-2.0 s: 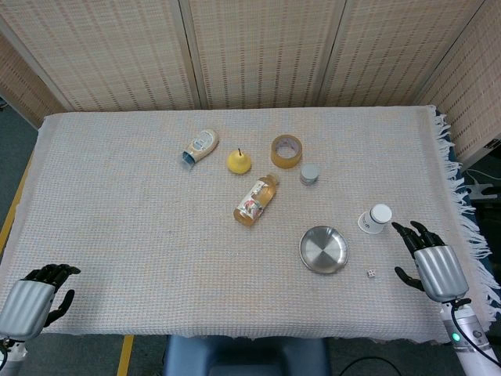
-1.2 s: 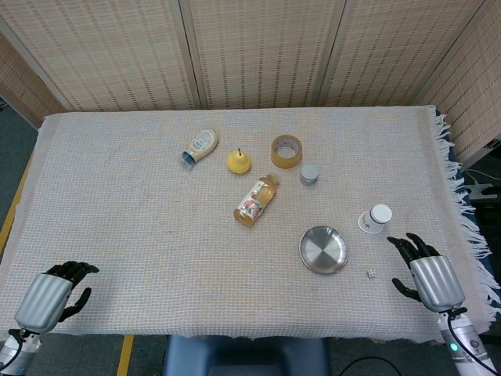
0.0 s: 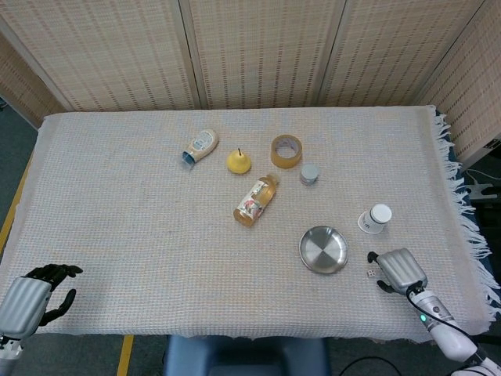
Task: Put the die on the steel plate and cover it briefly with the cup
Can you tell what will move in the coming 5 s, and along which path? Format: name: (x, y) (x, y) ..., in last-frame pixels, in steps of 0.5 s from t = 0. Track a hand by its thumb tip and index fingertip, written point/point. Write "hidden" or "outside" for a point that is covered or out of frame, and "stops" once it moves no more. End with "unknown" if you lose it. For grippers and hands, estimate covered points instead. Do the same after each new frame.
small white die: (371, 273) (371, 273) (370, 273) (353, 266) (334, 261) (316, 249) (311, 244) stops
white paper cup: (375, 219) (375, 219) (375, 219) (375, 219) (375, 219) (375, 219) (375, 219) (375, 219) (374, 219) (371, 216) (367, 227)
right robot hand: (378, 282)/(369, 261) (372, 283)/(366, 268) (371, 280)/(367, 269) (354, 270)/(351, 261) (343, 265)/(335, 248) (344, 257)/(332, 231) (367, 239)/(354, 207) (374, 232)/(365, 205) (371, 228)/(364, 207) (368, 224)/(367, 212) (354, 229)/(355, 221)

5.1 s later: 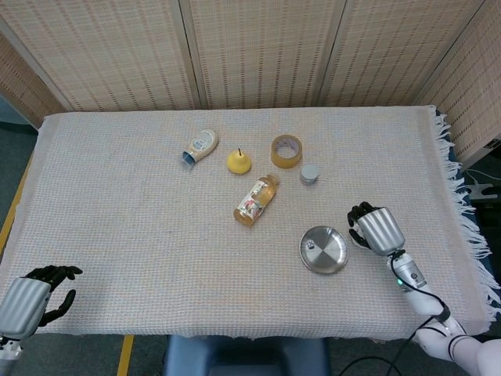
white paper cup: (366, 231) (366, 231) (366, 231) (366, 230) (351, 231) (329, 241) (323, 243) (326, 242) (328, 248) (327, 250) (334, 244)
round steel plate: (323, 249) (323, 249) (323, 249) (323, 249) (323, 249) (323, 249) (323, 249) (325, 249) (326, 251) (328, 248) (332, 243)
right robot hand: (350, 231)/(351, 224) (357, 237)/(348, 216) (369, 246)/(358, 210) (368, 241)/(361, 217) (355, 240)/(350, 220) (333, 249)/(327, 229) (324, 251)/(316, 233) (326, 251)/(318, 233) (326, 258)/(319, 241) (326, 259)/(319, 243) (332, 252)/(326, 236)

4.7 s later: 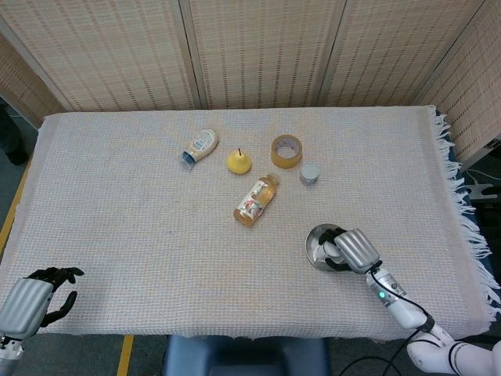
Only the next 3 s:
white paper cup: (328, 251) (338, 240) (337, 241) (333, 241) (333, 240) (357, 235) (378, 234)
right robot hand: (326, 259)/(320, 243) (336, 248)/(330, 231) (335, 248)/(329, 232) (331, 249)/(325, 233) (332, 248)/(325, 232) (355, 245)/(350, 227) (376, 243)/(372, 226)

